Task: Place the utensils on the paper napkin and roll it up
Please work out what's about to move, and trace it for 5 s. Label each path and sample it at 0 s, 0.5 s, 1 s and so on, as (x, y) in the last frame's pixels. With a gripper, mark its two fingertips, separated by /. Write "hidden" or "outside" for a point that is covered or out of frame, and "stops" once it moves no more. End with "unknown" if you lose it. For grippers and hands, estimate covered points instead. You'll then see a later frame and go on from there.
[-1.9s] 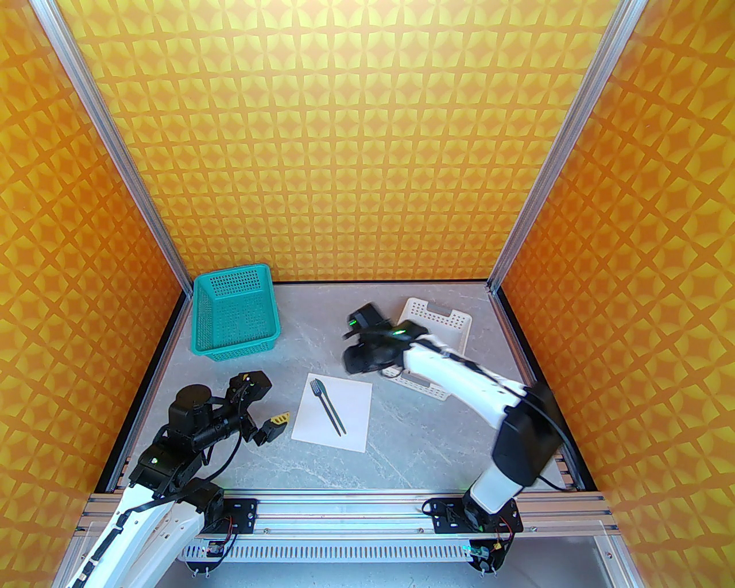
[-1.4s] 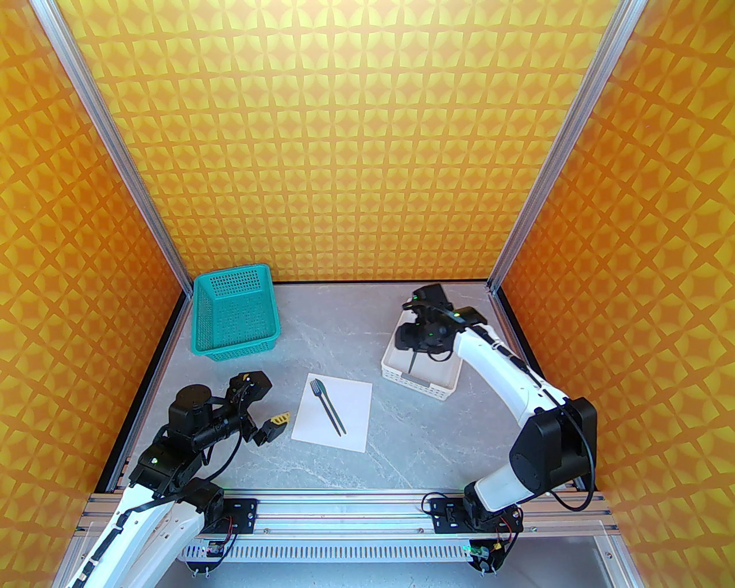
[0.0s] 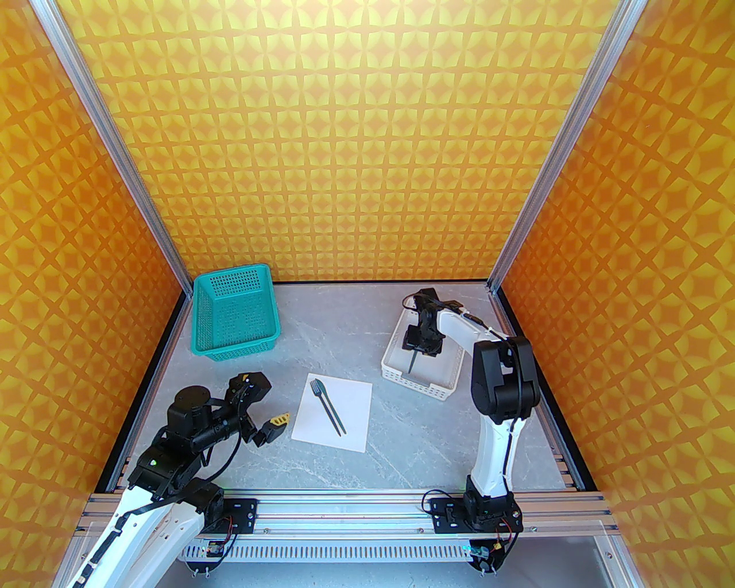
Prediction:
teal spoon: (417, 348) (417, 348) (417, 348) (418, 348) (419, 348) (420, 347) (423, 341) (427, 333) (407, 340) (371, 356) (347, 375)
right gripper: (405, 349)/(424, 351) (405, 350)/(423, 354) (408, 352)/(421, 355) (412, 353)/(420, 355) (415, 354)/(420, 355) (416, 353)/(422, 354) (420, 348)/(425, 349) (424, 340)/(429, 342) (405, 348)/(410, 349) (371, 366)/(377, 365) (348, 384)/(354, 382)

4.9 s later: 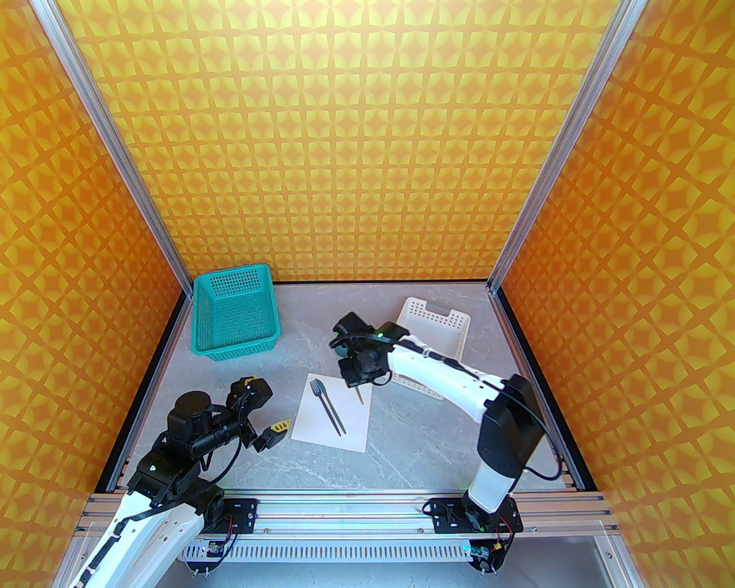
teal spoon: (350, 372) (335, 386) (333, 397) stops
left gripper: (289, 423)/(255, 379) (289, 423)/(255, 379) (289, 423)/(255, 379) (289, 423)/(255, 379) (289, 423)/(255, 379) (289, 423)/(255, 379) (290, 423)/(256, 379) (301, 432)/(272, 384) (333, 465)/(322, 413) (356, 476)/(349, 431) (364, 472)/(356, 436)
right gripper: (351, 381)/(357, 379) (336, 395)/(342, 393) (334, 405)/(340, 403) (333, 408)/(339, 405) (334, 410)/(343, 407) (334, 410)/(345, 407) (337, 399)/(348, 395) (365, 379)/(373, 371) (400, 378)/(404, 368) (411, 384)/(415, 373) (413, 386)/(416, 376)

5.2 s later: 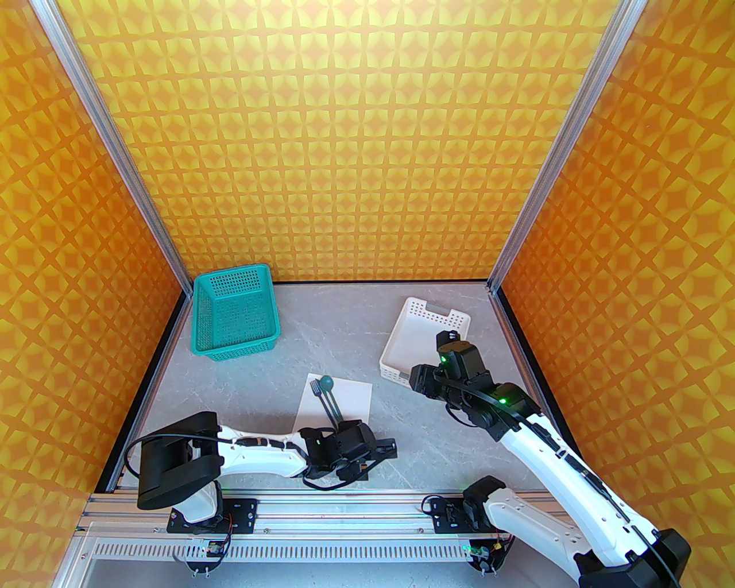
left gripper: (365, 469)/(357, 436) (363, 455)/(355, 431) (358, 442)/(350, 427) (349, 430)/(343, 421) (345, 424)/(339, 418) (344, 422)/(338, 416) (344, 421)/(337, 413) (349, 421)/(336, 401) (343, 409)/(324, 385) (334, 416)/(320, 400) (336, 430)/(326, 411)
right gripper: (412, 387)/(416, 377) (410, 389)/(413, 378) (405, 392)/(409, 382) (398, 408)/(400, 397) (385, 419)/(387, 409) (371, 424)/(373, 414) (361, 425)/(362, 416) stops

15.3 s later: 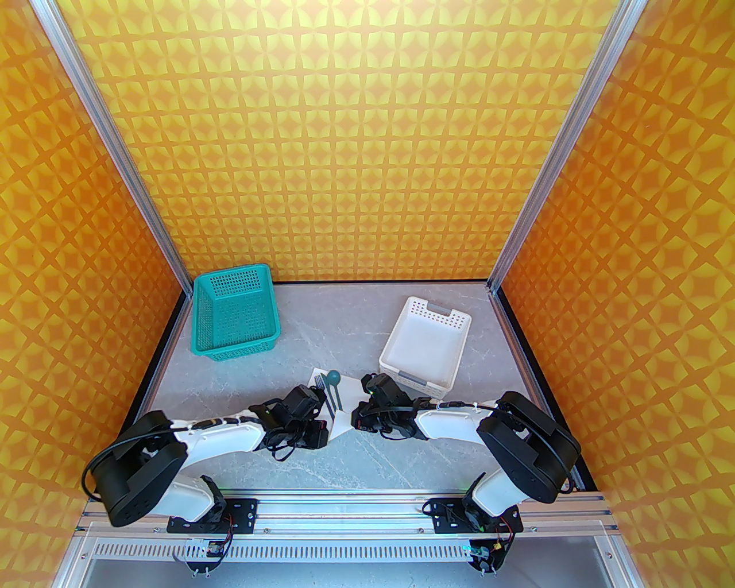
right gripper: (353, 426)/(354, 415) (353, 426)/(354, 415) (353, 426)/(354, 415) (353, 422)/(354, 410) (355, 404)/(359, 392) (360, 400)/(364, 387) (359, 399)/(364, 387) (355, 399)/(359, 387) (351, 401)/(356, 388) (354, 394)/(358, 382) (354, 395)/(358, 384)

